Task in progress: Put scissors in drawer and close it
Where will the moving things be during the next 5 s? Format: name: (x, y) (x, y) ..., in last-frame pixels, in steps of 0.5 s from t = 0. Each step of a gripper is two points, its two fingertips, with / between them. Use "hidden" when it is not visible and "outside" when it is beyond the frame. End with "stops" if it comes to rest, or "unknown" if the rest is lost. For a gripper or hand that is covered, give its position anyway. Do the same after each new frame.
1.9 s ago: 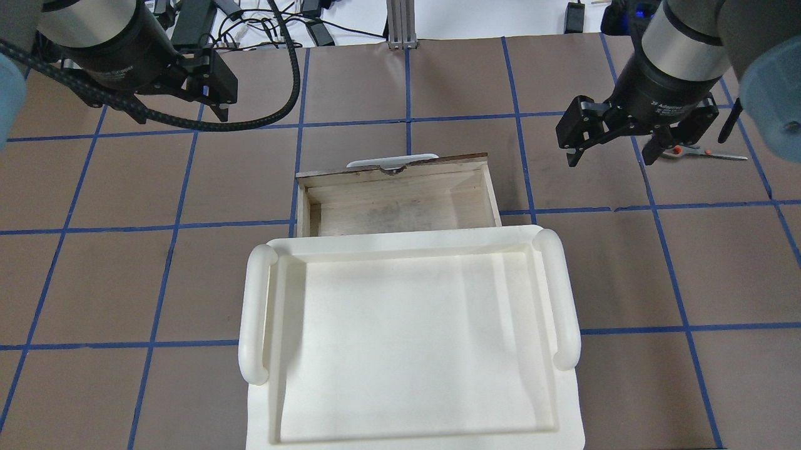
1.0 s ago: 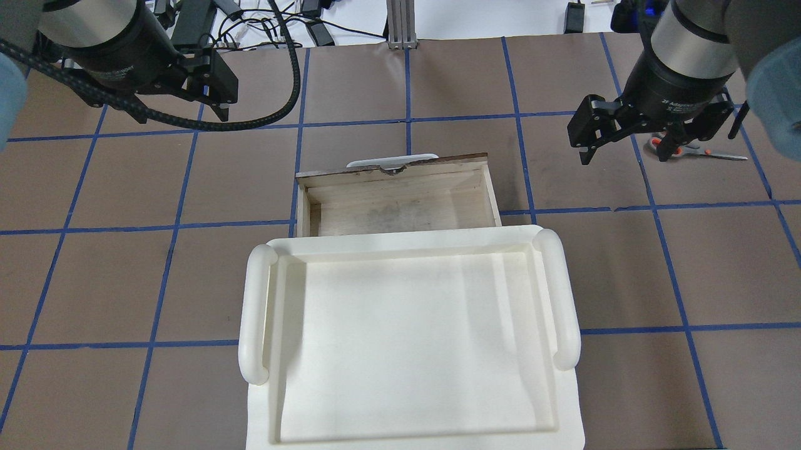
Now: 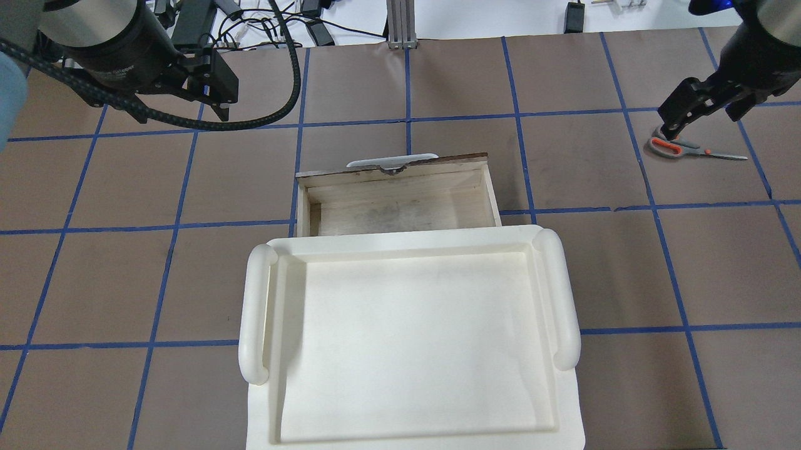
orange and grey scissors: (693, 146) (693, 146) (693, 146) (693, 146) (693, 146) (693, 146) (693, 146) (694, 146) (696, 137) (699, 128) (701, 119)
robot's right gripper: (670, 133)/(730, 115) (723, 130)/(762, 100) (735, 142)/(754, 107) (724, 158)/(727, 122) (716, 165)/(712, 131) (713, 164)/(707, 130) (708, 168)/(700, 133) (705, 170)/(696, 138) (701, 159)/(697, 143) (705, 142)/(701, 132) (712, 124)/(708, 113)

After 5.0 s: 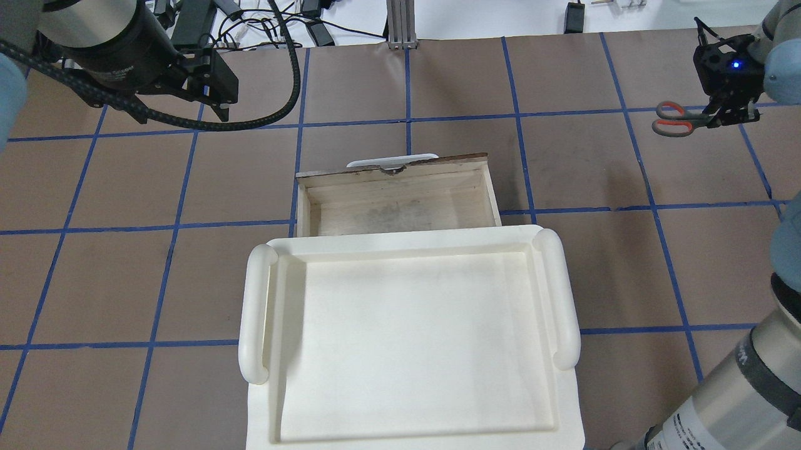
orange and grey scissors: (702, 119) (642, 106) (582, 94) (514, 113) (462, 145) (411, 178) (413, 195) (417, 210) stops
robot's left gripper: (149, 118)/(223, 115) (149, 118)/(223, 115) (147, 120)/(222, 117) (148, 125)/(222, 123) (164, 132)/(235, 128) (185, 145)/(253, 137) (184, 149)/(253, 141) (185, 150)/(254, 142) (186, 150)/(254, 143) (191, 147)/(258, 138) (227, 131)/(289, 118)
robot's right gripper: (712, 125)/(709, 114) (682, 106)/(678, 94) (600, 101)/(598, 87) (499, 125)/(499, 111) (446, 157)/(445, 142) (422, 187)/(420, 173) (424, 203)/(421, 190) (428, 212)/(422, 178) (424, 199)/(439, 152) (449, 159)/(500, 135) (521, 119)/(583, 113)

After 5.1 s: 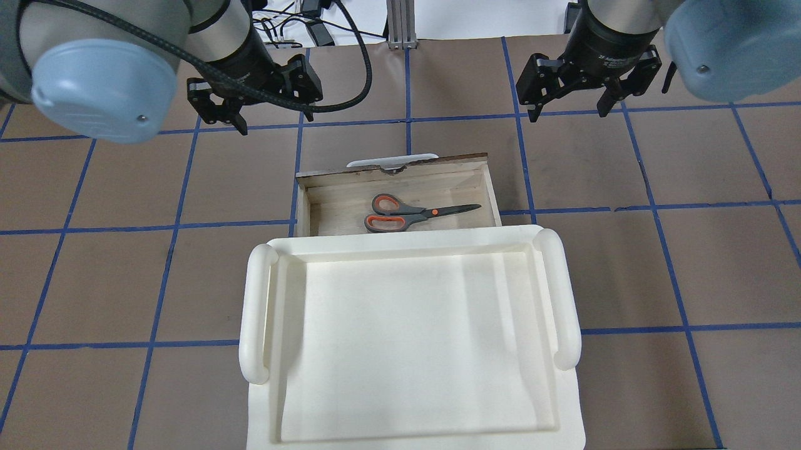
orange and grey scissors: (418, 214) (418, 214) (418, 214) (418, 214) (418, 214) (418, 214) (418, 214) (420, 222) (423, 234) hidden hidden
wooden drawer with white handle: (397, 204) (397, 204) (397, 204) (397, 204) (397, 204) (397, 204) (397, 204) (399, 212) (401, 232) (403, 262) hidden
robot's left gripper: (245, 129)/(305, 116) (306, 120)/(362, 106) (330, 113)/(382, 100) (340, 124)/(389, 114) (346, 130)/(393, 124) (357, 150)/(402, 143) (357, 169)/(402, 163) (363, 181)/(408, 173) (363, 195)/(410, 187) (367, 216)/(417, 209) (365, 248)/(417, 242)
robot's right gripper: (533, 117)/(596, 112) (542, 114)/(607, 111) stops

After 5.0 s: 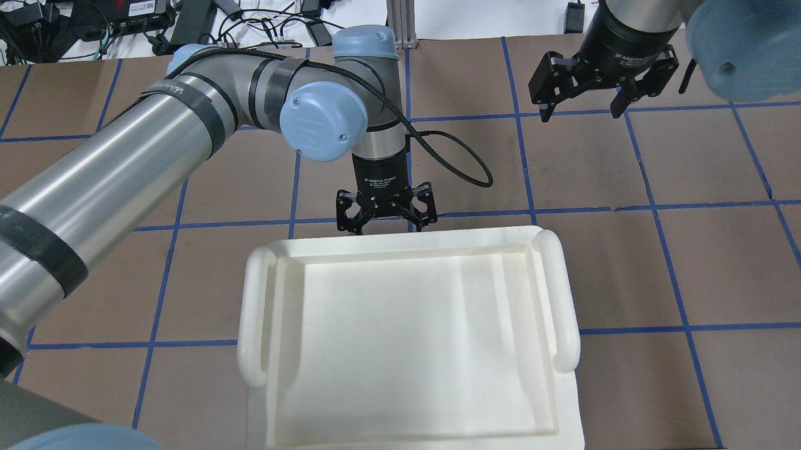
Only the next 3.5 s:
robot's left gripper: (365, 247)/(417, 242) (363, 235)/(415, 229) (339, 172)/(391, 165) (276, 121)/(339, 120) (220, 137)/(287, 135) (192, 116)/(257, 112) stops

